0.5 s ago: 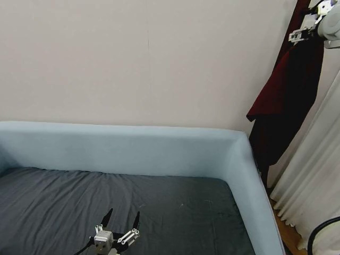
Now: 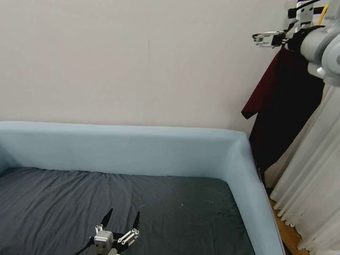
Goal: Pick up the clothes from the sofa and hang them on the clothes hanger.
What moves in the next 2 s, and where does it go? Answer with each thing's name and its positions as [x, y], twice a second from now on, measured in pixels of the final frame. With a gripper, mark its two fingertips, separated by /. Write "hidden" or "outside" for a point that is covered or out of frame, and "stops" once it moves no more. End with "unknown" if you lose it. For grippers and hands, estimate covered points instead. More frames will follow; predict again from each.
robot's right gripper: [279, 31]/[251, 35] [243, 103]/[221, 106] [261, 167]/[239, 169] [275, 198]/[247, 200] unknown

